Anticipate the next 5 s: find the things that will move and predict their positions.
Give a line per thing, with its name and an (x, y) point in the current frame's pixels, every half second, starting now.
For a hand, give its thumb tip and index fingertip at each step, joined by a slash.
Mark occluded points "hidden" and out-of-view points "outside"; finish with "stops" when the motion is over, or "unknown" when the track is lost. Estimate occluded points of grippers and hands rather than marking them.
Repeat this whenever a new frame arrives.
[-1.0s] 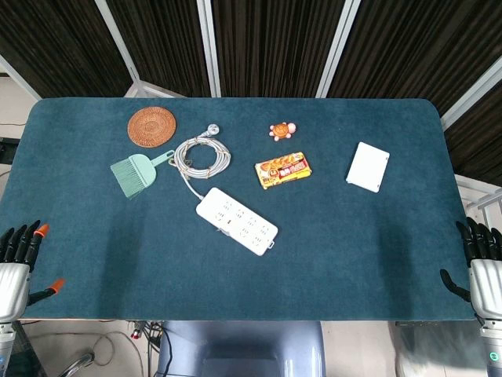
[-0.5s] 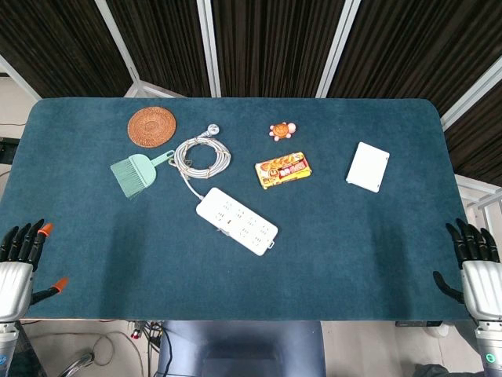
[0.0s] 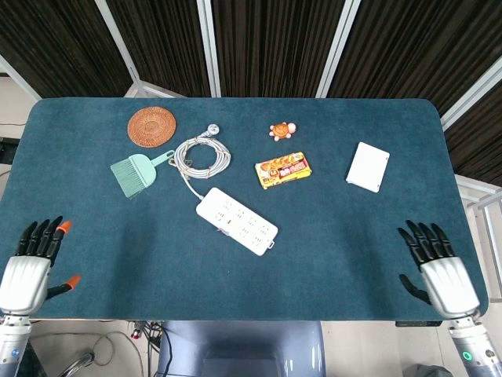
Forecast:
left robot hand: (79, 276)/(70, 221) (122, 255)/(123, 200) (159, 247)/(171, 194) (187, 246)/(204, 196) (198, 244)/(219, 197) (206, 242)/(229, 199) (214, 240)/(235, 204) (221, 237)/(239, 208) (225, 235)/(240, 212) (226, 234)/(241, 211) (227, 229)/(241, 207)
right robot hand: (401, 276)/(398, 229) (337, 281)/(311, 245) (290, 271)/(266, 246) (275, 266)/(252, 243) (270, 265)/(248, 243) (269, 265)/(247, 243) (270, 265)/(248, 244) stops

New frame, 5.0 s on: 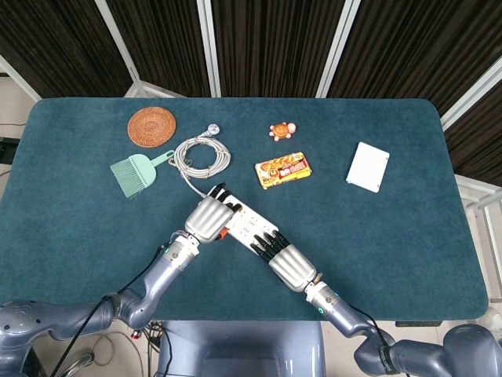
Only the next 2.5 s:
small white charger plug: (230, 221) (228, 212) (194, 214) (171, 228) stops
left robot hand: (227, 229)/(241, 207) (225, 221)/(242, 195) (190, 225)/(202, 200) (150, 241)/(160, 200) (110, 260)/(108, 210) (80, 280)/(71, 227)
right robot hand: (272, 267)/(251, 245) (272, 269)/(251, 248) (295, 243)/(273, 207) (357, 240)/(345, 199) (422, 252)/(432, 208) (465, 269)/(489, 220)

